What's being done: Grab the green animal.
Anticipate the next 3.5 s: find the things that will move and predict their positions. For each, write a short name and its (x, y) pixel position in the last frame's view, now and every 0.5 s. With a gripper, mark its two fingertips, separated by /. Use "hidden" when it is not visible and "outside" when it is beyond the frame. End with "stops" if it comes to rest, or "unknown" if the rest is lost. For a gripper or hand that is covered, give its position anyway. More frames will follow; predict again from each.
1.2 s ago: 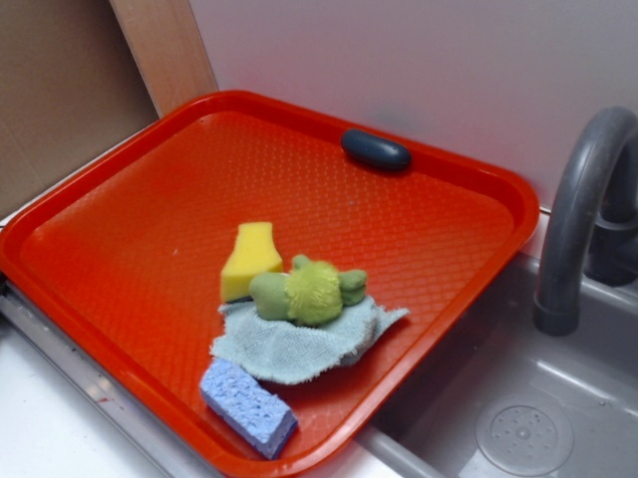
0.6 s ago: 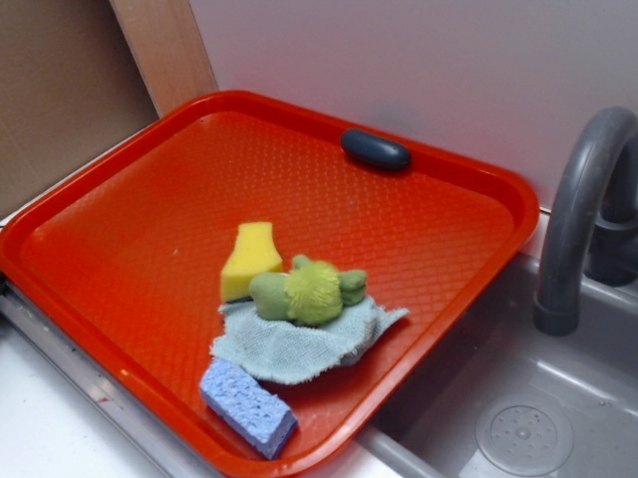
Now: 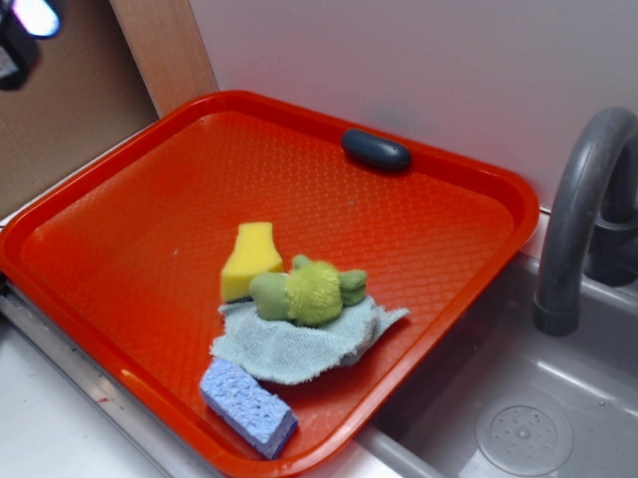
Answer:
green plush animal: (308, 293) (308, 293) (308, 293) (308, 293) (311, 295) (263, 238) (180, 140) (114, 62)
robot's right gripper: (57, 28)/(34, 65) (187, 119)/(140, 185) (274, 201)/(246, 272) (302, 251)/(279, 323) (325, 284)/(310, 345) (323, 293)/(315, 334) (246, 184)/(245, 207) (87, 30)/(101, 43)

